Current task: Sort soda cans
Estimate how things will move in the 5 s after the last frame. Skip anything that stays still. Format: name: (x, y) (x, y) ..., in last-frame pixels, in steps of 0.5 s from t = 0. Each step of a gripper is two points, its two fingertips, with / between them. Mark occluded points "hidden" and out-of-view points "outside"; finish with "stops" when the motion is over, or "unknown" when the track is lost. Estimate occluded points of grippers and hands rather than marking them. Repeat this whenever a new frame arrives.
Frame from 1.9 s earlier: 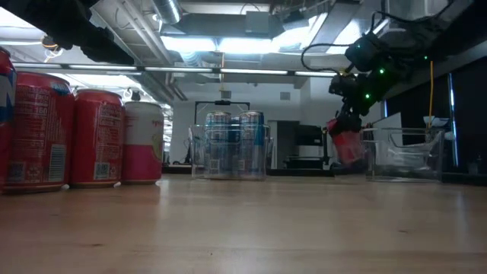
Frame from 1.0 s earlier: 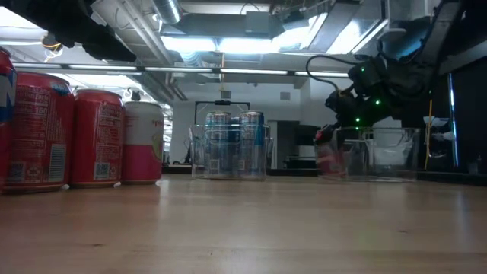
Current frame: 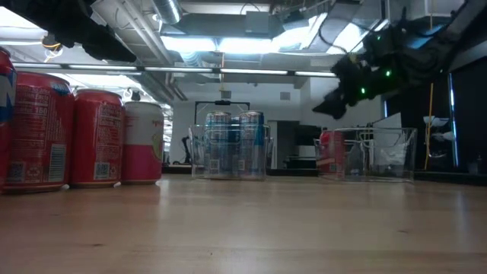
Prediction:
robot's left gripper: (136, 59)/(122, 48) (136, 59)/(122, 48) (136, 60)/(123, 48) (141, 33)/(130, 13) (116, 71)/(102, 51) (64, 48)/(24, 8) (65, 61)/(14, 40) (68, 82)/(19, 70) (72, 91)/(29, 83) (74, 92)/(34, 84) (74, 93)/(20, 77)
robot's right gripper: (313, 111)/(324, 99) (274, 58)/(272, 42) (266, 46)/(261, 24) (258, 69)/(249, 41) (261, 58)/(248, 25) (261, 67)/(246, 31) (262, 70)/(246, 33) stops

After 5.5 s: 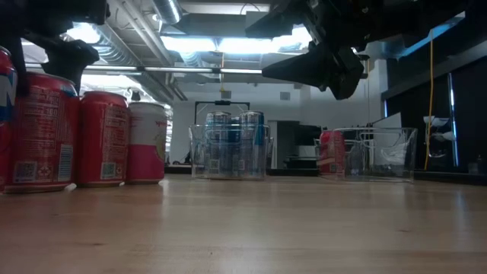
orange Fanta can: (43, 132) (42, 132) (41, 132) (43, 122) (48, 82) (112, 45) (158, 41) (196, 44) (234, 47) (266, 51) (294, 66)
robot's left gripper: (74, 111)/(26, 99) (76, 108)/(27, 92) (71, 108)/(29, 97) (74, 92)/(31, 75) (83, 63)/(42, 38) (125, 26)/(94, 4) (196, 9)/outside (233, 22)/(229, 20) (235, 20)/(232, 17) outside (159, 30)/(147, 18)
robot's right gripper: (261, 73)/(246, 35) (262, 73)/(246, 35) (261, 73)/(246, 35) (261, 72)/(246, 34) (261, 72)/(245, 34) (254, 57)/(246, 31) (247, 31)/(247, 32) (225, 45)/(225, 43) (222, 46)/(223, 42) (238, 45)/(234, 33) (283, 87)/(271, 71)

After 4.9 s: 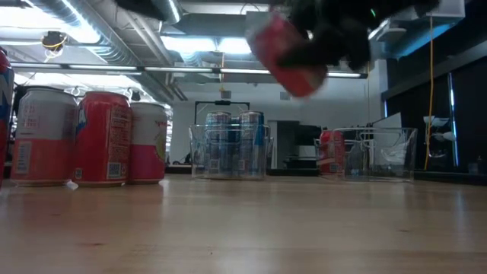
orange Fanta can: (289, 55) (314, 113) (291, 111) (274, 119) (265, 132) (264, 137) (258, 139) (255, 141) stops
robot's left gripper: (166, 19)/(156, 8) (157, 40)/(139, 27) (197, 66)/(194, 60) (235, 95)/(233, 92) (237, 106)/(236, 105) (232, 119)/(231, 119) (228, 119)/(227, 119) (224, 119)/(224, 120) (213, 116)/(212, 116) (207, 98)/(205, 97) (203, 98)/(200, 97)
robot's right gripper: (272, 62)/(262, 46) (297, 115)/(290, 102) (275, 123)/(270, 110) (259, 114)/(253, 100) (245, 139)/(242, 117) (242, 157)/(238, 132) (221, 127)/(225, 114) (220, 130)/(227, 118) (220, 132)/(228, 117) (220, 125)/(228, 111) (222, 119)/(229, 104)

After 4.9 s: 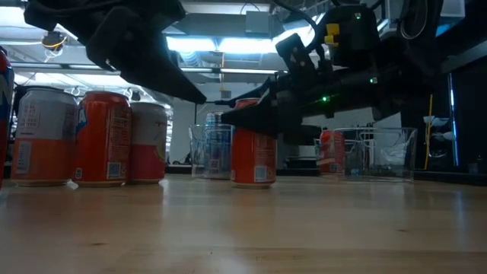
orange Fanta can: (254, 143) (253, 144) (253, 144) (253, 144) (253, 144) (253, 144) (253, 144) (257, 141) (305, 103) (353, 65) (357, 109)
robot's left gripper: (204, 99)/(202, 98) (200, 101)/(197, 100) (192, 86)/(188, 84) (164, 47)/(157, 42) (153, 63)/(146, 59) (138, 96)/(131, 94) stops
robot's right gripper: (222, 118)/(229, 104) (224, 91)/(231, 76) (226, 39)/(235, 21) (238, 65)/(216, 39) (253, 65)/(229, 56) (258, 105)/(234, 98) (261, 129)/(234, 121) (256, 130)/(234, 123) (297, 73)/(277, 67) (351, 60)/(339, 51) (352, 103)/(347, 94)

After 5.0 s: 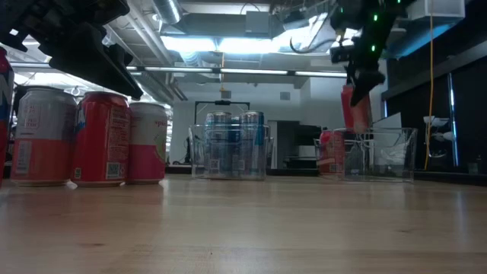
orange Fanta can: (357, 109) (362, 142) (365, 152) (366, 149) (364, 146) (367, 154) stops
robot's right gripper: (352, 103)/(347, 94) (357, 136)/(355, 127) (359, 146)/(359, 136) (361, 147)/(360, 136) (361, 126)/(358, 117) (345, 102)/(341, 93) (348, 101)/(341, 91) (363, 121)/(358, 112) (370, 134)/(365, 126) (366, 138)/(360, 131) (369, 140)/(363, 134)

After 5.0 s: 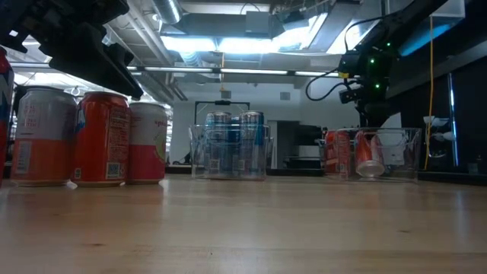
robot's left gripper: (141, 94)/(134, 92) (141, 94)/(134, 91) (142, 93)/(134, 91) (145, 88)/(137, 86) (146, 86)/(139, 84) (146, 87)/(139, 84) (146, 87)/(138, 84) (146, 87)/(138, 84) (146, 87)/(138, 84) (146, 87)/(138, 84) (151, 62)/(143, 58)
robot's right gripper: (369, 140)/(363, 134) (370, 141)/(365, 137) (364, 138)/(361, 136) (370, 138)/(366, 136) (375, 136)/(370, 133) (375, 135)/(370, 133) (378, 137)/(367, 131) (363, 111)/(354, 107) (325, 77)/(315, 70) (292, 30)/(276, 18) (283, 26)/(263, 12)

